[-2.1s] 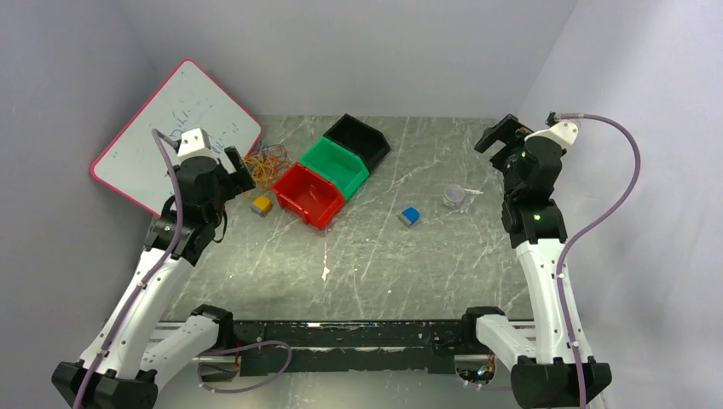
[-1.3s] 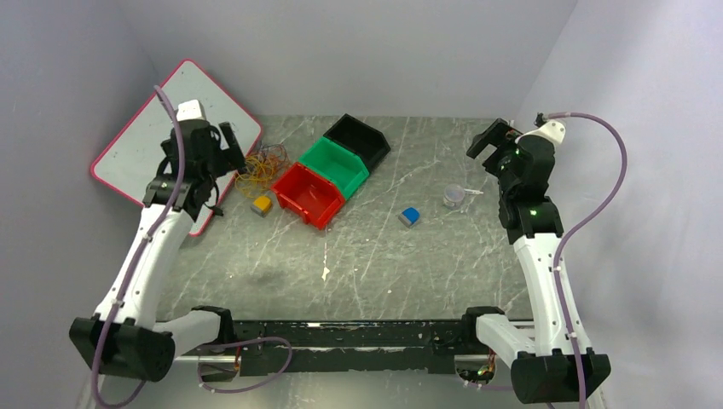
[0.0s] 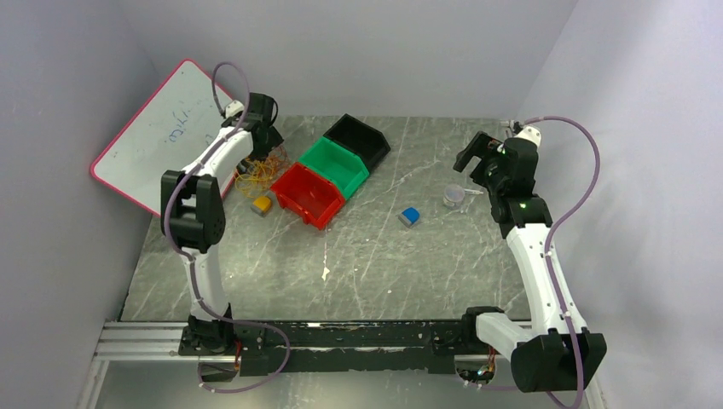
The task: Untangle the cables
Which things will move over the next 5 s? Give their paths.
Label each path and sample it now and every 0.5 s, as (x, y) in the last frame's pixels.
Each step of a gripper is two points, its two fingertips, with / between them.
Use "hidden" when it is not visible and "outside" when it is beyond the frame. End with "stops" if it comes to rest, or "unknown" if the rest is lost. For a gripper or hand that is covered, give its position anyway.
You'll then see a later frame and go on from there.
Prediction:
orange cable: (267, 164) (267, 164) (267, 167) (266, 169) (262, 163) (248, 164) (241, 156) (272, 165) (342, 214) (382, 256) (394, 265)
orange cable: (264, 166) (264, 166) (264, 173) (263, 175) (259, 164) (247, 165) (240, 156) (271, 160) (342, 206) (380, 249) (391, 255)
yellow cable: (259, 171) (258, 176) (256, 180) (255, 180) (245, 171) hidden hidden (260, 123) (341, 170) (376, 232) (388, 236)
dark purple cable: (269, 159) (269, 159) (269, 163) (270, 165) (265, 165) (254, 175) (239, 170) (269, 179) (341, 222) (375, 248) (381, 246)
robot's left gripper: (248, 164)/(271, 146) (251, 174)/(273, 157) (254, 177)/(274, 161) (258, 175)/(259, 174) (241, 151)/(242, 150) (222, 137)/(223, 136) (211, 124)/(212, 123) (261, 136)/(262, 136) (343, 169)/(344, 170) (381, 215)/(391, 222) (360, 228)/(379, 237)
robot's right gripper: (460, 155)/(490, 169) (454, 161)/(484, 174) (452, 164)/(482, 178) (453, 164)/(483, 177) (454, 163)/(484, 177) (455, 160)/(484, 174) (454, 158)/(484, 171) (455, 156)/(486, 169) (457, 155)/(488, 168) (455, 169)/(484, 183) (443, 185)/(471, 197)

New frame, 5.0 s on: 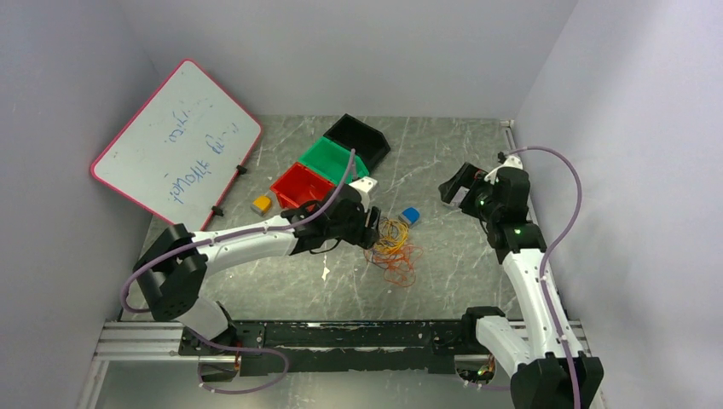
orange cable: (395, 266) (395, 266) (395, 266) (395, 266) (395, 266) (395, 266) (400, 263) (408, 250) (425, 204) (452, 158) (455, 163)
robot's left gripper: (360, 227)/(378, 236) (355, 227)/(366, 233) (351, 234)/(365, 239) (357, 224)/(372, 231) (370, 228)/(385, 236) (372, 225)/(387, 233) (375, 230)/(390, 238) (375, 243)/(389, 251) (380, 247)/(382, 248) (381, 247)/(382, 248) (374, 234)/(386, 241)
robot's right gripper: (441, 186)/(469, 199) (430, 211)/(453, 220) (418, 241)/(432, 249) (414, 250)/(421, 255) (413, 247)/(421, 252) (418, 246)/(425, 251) (414, 251)/(416, 252) (423, 223)/(423, 223) (438, 176)/(438, 176) (476, 121)/(476, 122) (472, 134)/(472, 134)

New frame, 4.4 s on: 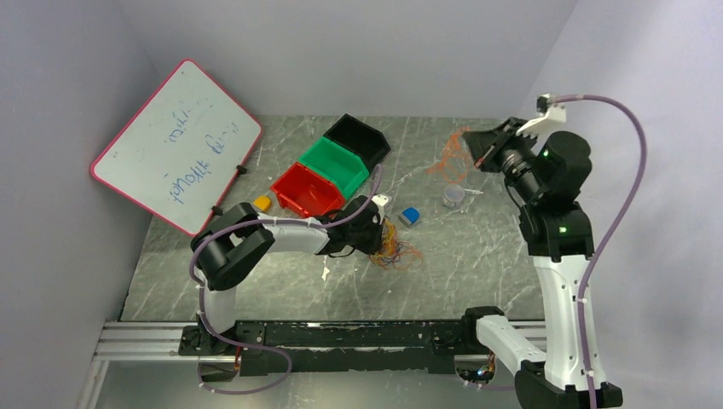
orange cable: (452, 157) (455, 162) (457, 167) (458, 162) (456, 153) (447, 151) (445, 150) (435, 154) (414, 157) (387, 153) (344, 145)
robot's left gripper: (381, 247)/(382, 248) (373, 242)/(383, 248) (372, 214)/(388, 227) (377, 203)/(394, 217) (382, 192)/(396, 209) (403, 179)/(416, 201) (434, 179)/(438, 187) (399, 165)/(400, 165) (353, 140)/(353, 141) (339, 109)/(340, 110) (333, 96)/(333, 96)
robot's right gripper: (466, 133)/(467, 133) (478, 126)/(478, 126) (473, 142)/(473, 142) (474, 130)/(474, 130) (473, 129)/(473, 129) (462, 127)/(462, 127) (459, 125)/(460, 126) (476, 133)/(476, 133) (474, 160)/(474, 161) (454, 184)/(466, 189) (464, 192)/(478, 199)

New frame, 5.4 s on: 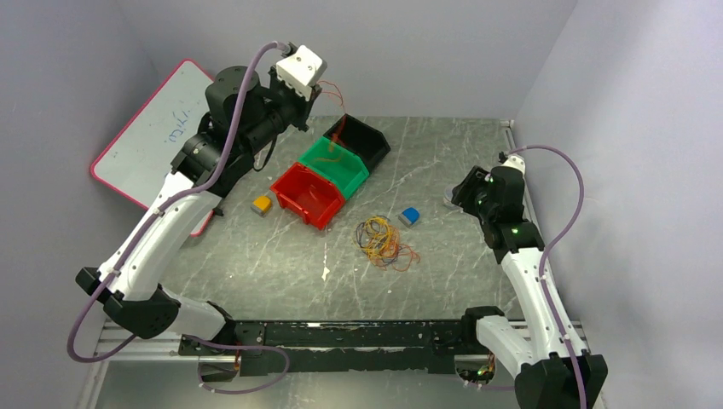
orange cable: (333, 130) (323, 141) (308, 152) (296, 153) (289, 169) (289, 180) (288, 190) (290, 196) (295, 196) (299, 197) (301, 197)
robot's left gripper: (320, 87)/(320, 87) (311, 102)/(312, 103) (287, 108)/(288, 108) (276, 105)/(277, 105) (295, 145)/(296, 146) (299, 169)/(299, 169) (303, 180)/(303, 180) (287, 180)/(307, 182) (285, 169)/(306, 173) (298, 175)/(313, 181) (301, 189)/(310, 194)

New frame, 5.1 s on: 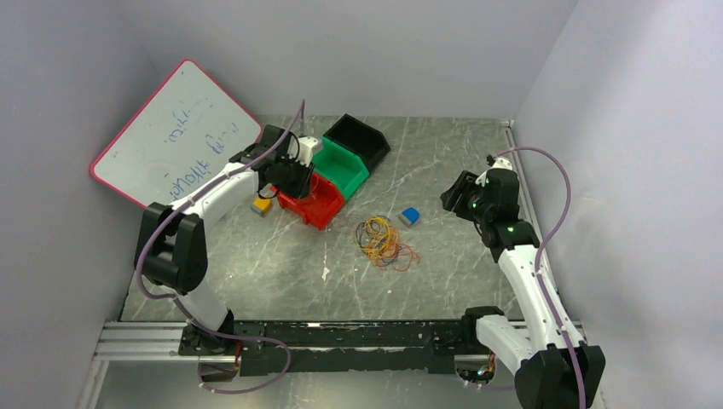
robot's left gripper: (304, 192)/(309, 195) (308, 191)/(309, 191) (307, 196)/(307, 196) (303, 203)/(303, 203) (293, 192)/(306, 197) (291, 178)/(307, 185) (300, 186)/(303, 187) (299, 197)/(300, 198) (288, 168)/(307, 175) (296, 170)/(312, 177) (346, 202)/(359, 210)
robot's right gripper: (442, 195)/(458, 201) (442, 196)/(458, 202) (442, 197)/(458, 202) (441, 198)/(457, 203) (441, 198)/(457, 203) (441, 198)/(456, 203) (441, 198)/(456, 203) (440, 199)/(456, 204) (441, 199)/(456, 204) (438, 200)/(454, 205) (414, 223)/(429, 226)

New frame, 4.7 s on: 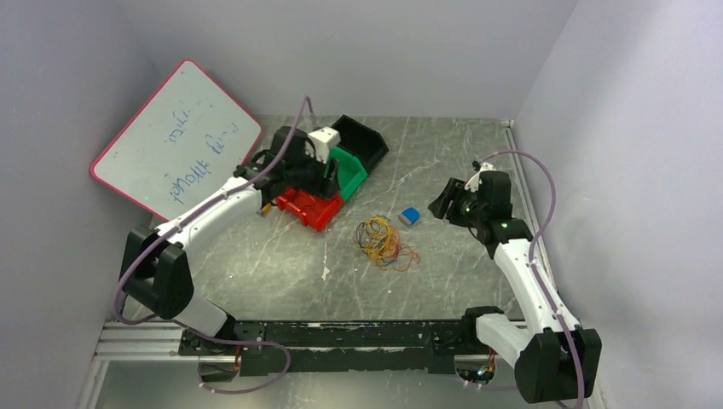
orange cable: (398, 255) (398, 255) (398, 255) (398, 254) (398, 242) (406, 192) (448, 125) (432, 152) (417, 179) (401, 176) (400, 176)
robot's left gripper: (325, 181)/(340, 190) (350, 211)/(367, 222) (350, 212)/(368, 222) (354, 217)/(374, 229) (358, 232)/(372, 240) (363, 234)/(370, 239) (366, 237)/(368, 239) (362, 216)/(377, 226) (358, 180)/(378, 195) (361, 162)/(384, 164) (377, 158)/(390, 155)
robot's right gripper: (430, 206)/(446, 211) (393, 236)/(406, 237) (395, 232)/(403, 233) (399, 232)/(400, 232) (400, 216)/(400, 216) (416, 163)/(416, 163) (462, 113)/(463, 113) (447, 138)/(447, 138) (421, 165)/(422, 165) (411, 165)/(412, 165) (409, 166)/(409, 166)

